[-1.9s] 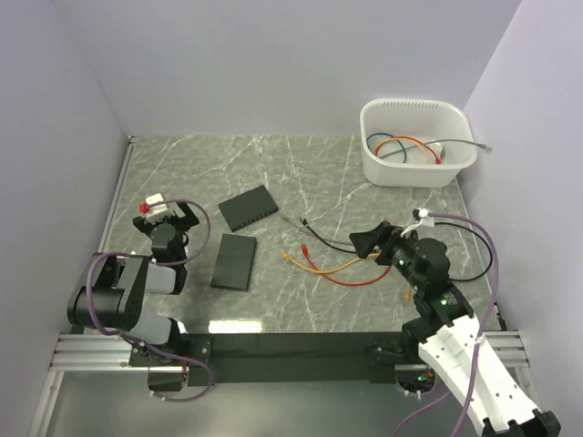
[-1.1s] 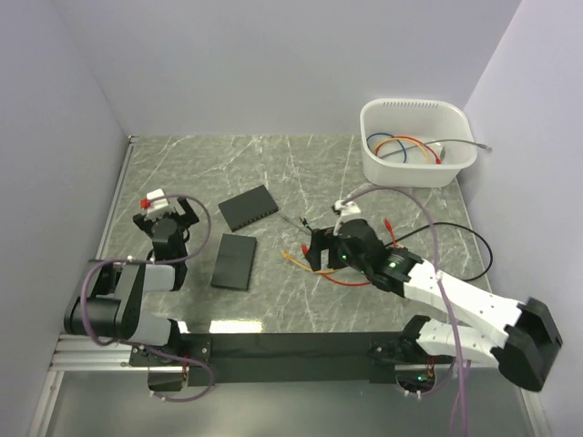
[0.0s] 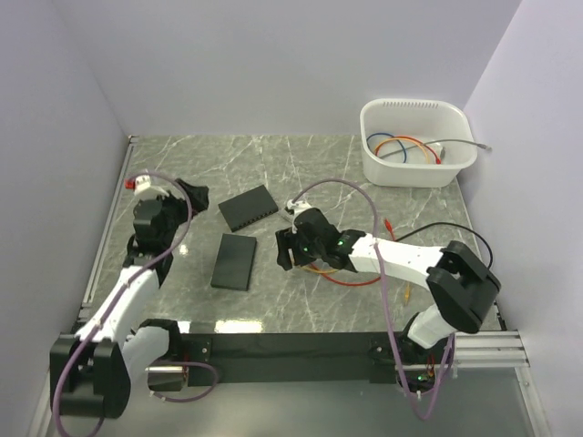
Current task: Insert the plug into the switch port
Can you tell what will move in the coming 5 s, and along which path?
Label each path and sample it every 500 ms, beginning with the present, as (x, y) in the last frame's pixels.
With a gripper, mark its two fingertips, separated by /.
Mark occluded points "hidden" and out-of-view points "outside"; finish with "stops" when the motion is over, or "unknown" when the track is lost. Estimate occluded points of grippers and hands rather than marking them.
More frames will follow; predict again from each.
yellow ethernet cable: (351, 265) (351, 265) (351, 265) (349, 269) (348, 274) (338, 278) (331, 279) stops
robot's left gripper: (182, 199)/(205, 187) (189, 224)/(211, 213) (193, 225)/(214, 216) (194, 227)/(216, 218) (208, 233)/(229, 226) (239, 252)/(258, 244) (247, 254)/(261, 248) (257, 251)/(262, 249) (261, 250)/(261, 250) stops
robot's right gripper: (278, 262)/(297, 254) (273, 258)/(290, 252) (275, 259)/(289, 255) (283, 263)/(290, 261) (284, 269)/(285, 268) (269, 277)/(271, 275) (263, 275)/(264, 273) (263, 270)/(264, 268) (258, 274)/(271, 262) (271, 262)/(276, 257) (266, 272)/(272, 265)

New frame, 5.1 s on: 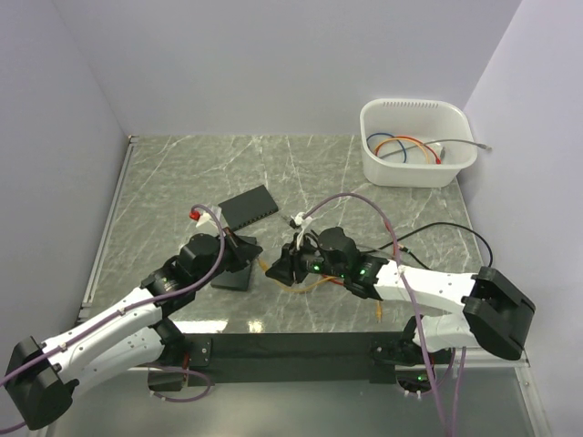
black network switch: (234, 261) (234, 261) (234, 261) (234, 261) (234, 261) (234, 261) (237, 264) (247, 271) stops
yellow ethernet cable: (327, 279) (327, 279) (326, 280) (325, 284) (338, 286) (351, 288) (356, 289) (356, 294) (350, 297) (345, 294) (343, 292)
robot's left gripper: (260, 247)/(260, 247) (261, 248)/(261, 248) (260, 248)/(260, 248) (259, 248)/(259, 248) (223, 256)/(245, 245) (204, 254)/(223, 243) (229, 238)/(244, 232) (248, 232)/(261, 230) (236, 242)/(249, 238) (237, 246)/(250, 242) (242, 247)/(255, 244)
robot's right gripper: (266, 273)/(272, 266) (263, 272)/(269, 266) (261, 270)/(265, 266) (261, 269)/(261, 269) (278, 269)/(278, 269) (295, 272)/(295, 272) (301, 273)/(301, 273) (297, 284)/(297, 284) (287, 294)/(287, 294) (281, 286)/(281, 286) (279, 280)/(279, 280)

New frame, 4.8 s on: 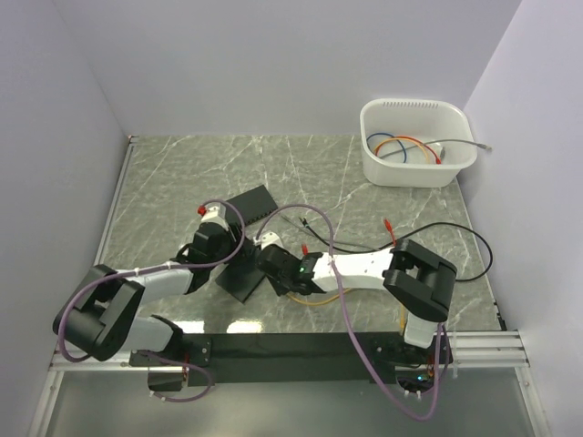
black network switch: (247, 271) (247, 271) (247, 271) (249, 271) (251, 271) (252, 270) (253, 269) (254, 269) (256, 270) (258, 269) (262, 268)
robot's left gripper: (239, 247)/(253, 244) (243, 247)/(256, 244) (246, 246)/(258, 243) (247, 245)/(259, 244) (249, 245)/(261, 246) (254, 243)/(267, 245) (258, 242)/(270, 244) (261, 244)/(273, 246) (263, 244)/(275, 247) stops
robot's right gripper: (279, 283)/(279, 283) (279, 280)/(279, 280) (278, 280)/(278, 280) (279, 279)/(279, 279) (283, 276)/(283, 276) (285, 277)/(285, 277) (285, 277)/(285, 277) (287, 278)/(287, 278) (289, 278)/(289, 278) (292, 276)/(292, 276) (293, 274)/(293, 274)

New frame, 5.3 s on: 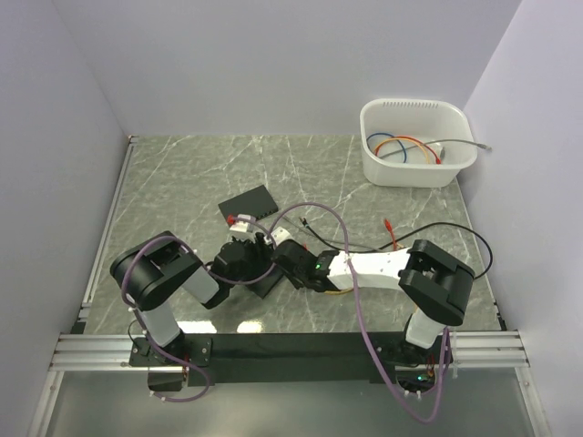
black network switch: (265, 268) (267, 268) (268, 268) (277, 272) (285, 275) (282, 275) (265, 274) (244, 274) stops
yellow ethernet cable: (353, 285) (355, 282) (355, 281) (363, 267) (370, 249) (368, 247) (354, 250) (339, 261) (337, 266) stops
red ethernet cable: (361, 269) (361, 269) (361, 269) (362, 262) (364, 253) stops
robot's left gripper: (267, 243)/(279, 245) (268, 243)/(281, 246) (266, 243)/(280, 245) (267, 261)/(288, 263) (252, 262)/(274, 262) (253, 270)/(274, 269) (248, 266)/(269, 264) (228, 259)/(252, 253) (220, 251)/(243, 244) (216, 248)/(240, 242) (217, 246)/(240, 241)
robot's right gripper: (295, 272)/(295, 272) (294, 271)/(294, 271) (294, 269)/(294, 269) (301, 261)/(309, 256) (283, 261)/(297, 255) (297, 287)/(311, 285) (268, 288)/(280, 286) (243, 292)/(254, 288) (253, 284)/(265, 278) (305, 241)/(321, 239) (311, 249)/(322, 248)

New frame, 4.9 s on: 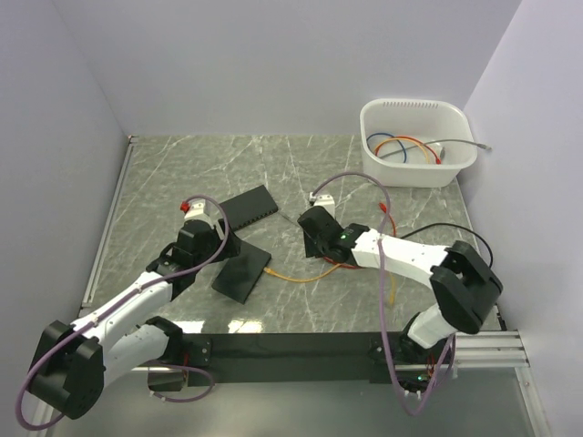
yellow ethernet cable: (339, 267) (339, 267) (339, 267) (338, 275) (337, 284) stops
red ethernet cable: (364, 252) (364, 252) (364, 252) (346, 260) (328, 268) (327, 270) stops
robot's left gripper: (217, 246)/(240, 241) (217, 247)/(240, 242) (218, 247)/(240, 241) (217, 247)/(240, 242) (217, 247)/(239, 242) (217, 248)/(239, 243) (218, 258)/(239, 250) (226, 259)/(245, 250) stops
robot's right gripper: (311, 247)/(323, 245) (309, 244)/(318, 243) (307, 243)/(314, 242) (306, 248)/(306, 248) (274, 286)/(274, 286) (275, 291)/(275, 291) (267, 292)/(267, 292) (270, 292)/(270, 292) (266, 291)/(266, 291) stops

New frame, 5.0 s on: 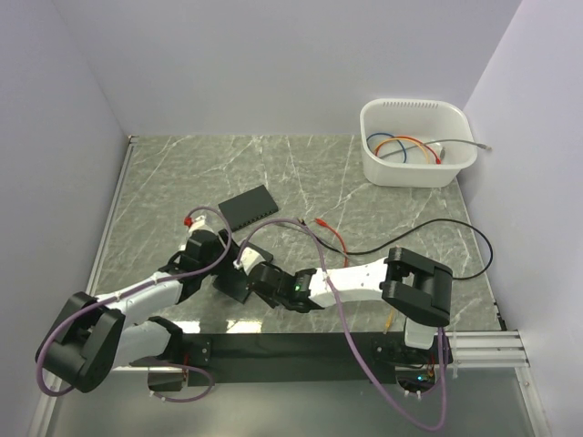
black network switch: (243, 272) (244, 272) (244, 272) (244, 272) (244, 271) (245, 268) (247, 266) (250, 265) (257, 269) stops
yellow ethernet cable: (337, 286) (337, 286) (338, 285) (338, 285) (340, 281) (342, 278) (342, 271) (341, 259) (346, 242) stops
red ethernet cable: (325, 272) (325, 272) (325, 272) (325, 272) (327, 271) (328, 269) (327, 261) (323, 245) (320, 240) stops
robot's left gripper: (229, 260)/(245, 252) (231, 259)/(247, 253) (230, 260)/(247, 254) (231, 260)/(247, 254) (230, 260)/(247, 254) (232, 257)/(250, 253) (233, 255)/(251, 251) (233, 264)/(253, 257) (236, 264)/(258, 257) (237, 233)/(260, 228) (216, 243)/(241, 239)
robot's right gripper: (266, 290)/(266, 290) (266, 288)/(266, 288) (267, 287)/(267, 287) (267, 286)/(267, 286) (267, 283)/(267, 283) (268, 280)/(268, 280) (269, 278)/(269, 278) (269, 268)/(275, 263) (262, 269)/(276, 259) (300, 228)/(316, 224) (297, 213)/(312, 209)

